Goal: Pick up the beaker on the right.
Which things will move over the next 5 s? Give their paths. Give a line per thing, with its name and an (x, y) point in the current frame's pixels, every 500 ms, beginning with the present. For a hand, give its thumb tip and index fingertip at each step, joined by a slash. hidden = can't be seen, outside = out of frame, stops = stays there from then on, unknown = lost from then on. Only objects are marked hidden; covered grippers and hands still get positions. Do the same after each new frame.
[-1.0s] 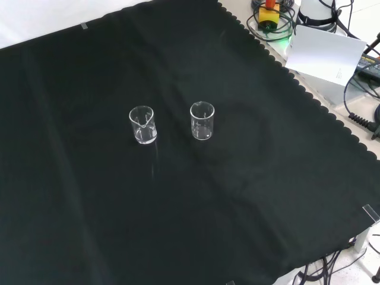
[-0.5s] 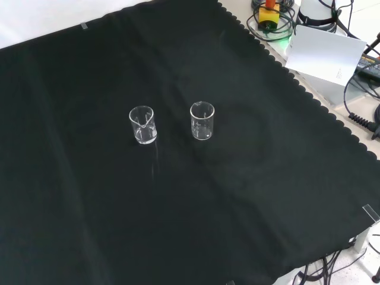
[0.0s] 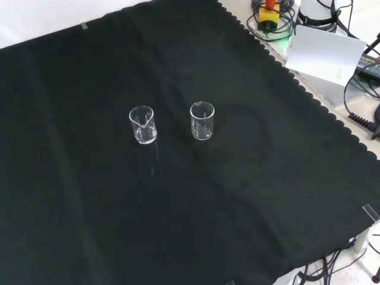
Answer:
white and black robot hand: outside outside outside (163, 45)/(117, 34) (158, 61)/(112, 53) (153, 85)/(108, 82) (154, 96)/(109, 96) (160, 104)/(114, 107) (162, 111)/(117, 114) (160, 115)/(117, 119) (160, 120)/(119, 124)

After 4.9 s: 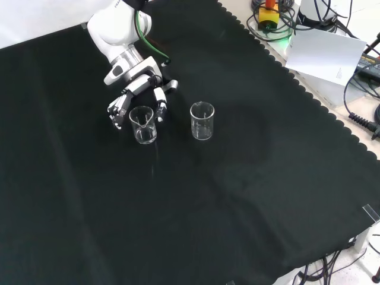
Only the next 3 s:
clear glass beaker: (143, 125) (143, 125) (143, 125) (143, 125) (144, 119) (138, 96) (149, 76)
white and black robot hand: (160, 119)/(119, 124) (159, 122)/(119, 126) (159, 123)/(123, 127) (159, 125)/(127, 129) (161, 120)/(128, 123) (156, 99)/(121, 99) (168, 80)/(132, 80)

